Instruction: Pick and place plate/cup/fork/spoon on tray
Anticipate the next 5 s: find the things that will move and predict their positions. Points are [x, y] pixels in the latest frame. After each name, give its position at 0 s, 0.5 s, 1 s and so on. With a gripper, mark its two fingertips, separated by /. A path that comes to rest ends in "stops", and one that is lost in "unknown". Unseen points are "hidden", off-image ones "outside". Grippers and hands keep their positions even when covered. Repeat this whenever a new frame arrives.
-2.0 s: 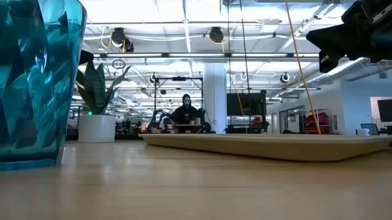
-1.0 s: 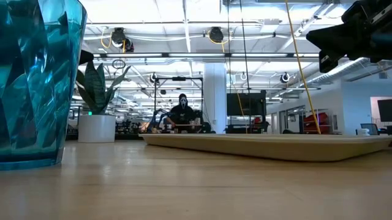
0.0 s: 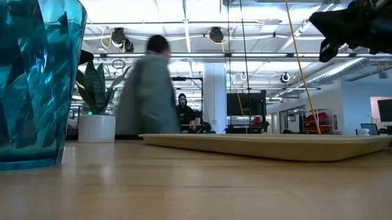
beige rectangular tray: [268, 145] [268, 145] [268, 145] [268, 145] [268, 145] [268, 145] [268, 145] [268, 145] [268, 145] [262, 145] [246, 144]
robot's left gripper: [94, 58]/[93, 56] [94, 57]/[93, 55] [94, 23]/[92, 20] outside outside [156, 38]/[155, 38] [159, 90]/[152, 92] [169, 112]/[152, 116] [162, 135]/[145, 139] [159, 141]/[150, 144] [148, 142]/[145, 143]
robot's right gripper: [310, 25]/[309, 26] [309, 34]/[308, 35] outside/[315, 1] outside [269, 14]/[270, 14] [267, 19]/[267, 19] stops

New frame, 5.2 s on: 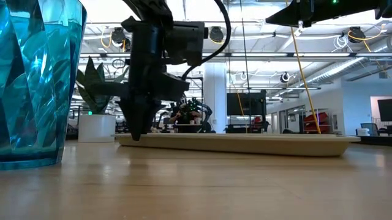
beige rectangular tray: [239, 144] [224, 129] [215, 120] [215, 119] [216, 117] [219, 138] [219, 144] [219, 144] [219, 144] [219, 144] [217, 145]
robot's left gripper: [139, 143]/[134, 144] [146, 118]/[144, 118] [147, 110]/[146, 110] [141, 108]/[140, 108] [140, 105]/[138, 104] [151, 106]/[149, 102] [150, 106]/[147, 101] [221, 91]/[223, 90] [221, 138]/[222, 141] [216, 148]/[218, 152] [212, 151]/[211, 156]
robot's right gripper: [267, 20]/[267, 21] [267, 18]/[267, 18] [267, 18]/[267, 18] [267, 16]/[267, 17] [267, 16]/[267, 16] [267, 19]/[267, 20] [269, 13]/[269, 13] [273, 38]/[273, 38] [274, 43]/[274, 43] [273, 39]/[273, 39] [273, 39]/[273, 39]

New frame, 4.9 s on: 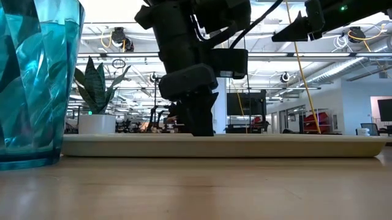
translucent blue cup: [27, 83] [27, 83] [27, 83] [27, 83] [27, 83] [27, 83] [27, 83] [27, 83] [11, 71] [62, 50] [129, 68]
robot's left gripper: [213, 151]/[212, 156] [204, 152]/[201, 158] [205, 148]/[201, 152] [210, 114]/[208, 114] [169, 1]/outside outside [80, 12]/[68, 3] [72, 61]/[37, 50] [25, 49]/[24, 48] [74, 16]/[73, 15] [136, 59]/[136, 58]
robot's right gripper: [273, 39]/[273, 39] [273, 39]/[273, 39] [273, 39]/[273, 39] [273, 37]/[273, 37] [272, 36]/[273, 36] [272, 34]/[272, 35] [272, 33]/[272, 34] [272, 33]/[272, 34] [272, 33]/[272, 33] stops

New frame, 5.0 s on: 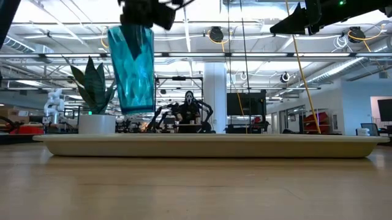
translucent blue cup: [134, 70] [137, 100] [140, 108] stops
robot's left gripper: [136, 61]/[136, 61] [137, 89]/[137, 89] [141, 99]/[141, 99] [141, 99]/[141, 99] [137, 97]/[137, 96] [147, 89]/[147, 88] [165, 67]/[166, 64] [181, 3]/outside outside outside outside
robot's right gripper: [271, 30]/[272, 30] [271, 30]/[272, 31] [272, 35]/[273, 36] [272, 35]/[273, 36] [272, 35]/[273, 36] [272, 35]/[273, 36] [273, 38]/[273, 38] [271, 30]/[272, 30] [273, 40]/[273, 40] [275, 56]/[275, 57] [380, 77]/[365, 93]

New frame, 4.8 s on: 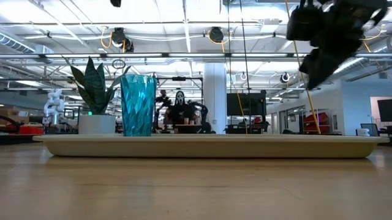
lime green plate: hidden hidden hidden hidden hidden hidden [358, 78] [286, 70] [229, 98] [208, 114] [204, 127]
robot's right gripper: [319, 80]/[312, 88] outside outside outside outside outside outside [310, 88]/[310, 88] [273, 92]/[273, 92] [255, 110]/[255, 110] [248, 118]/[248, 118]

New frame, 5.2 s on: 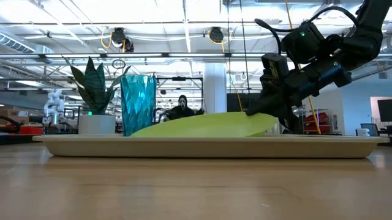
lime green plate: [203, 130] [203, 137] stops
robot's right gripper: [246, 114]/[246, 117] [243, 112]/[247, 120] [249, 108]/[251, 118] [263, 103]/[258, 110] outside/[244, 0] [218, 22]/[215, 28] [232, 118]/[226, 119] [225, 131]/[219, 131] [220, 134]/[215, 133] [217, 140]/[212, 138] [210, 138]/[206, 136]

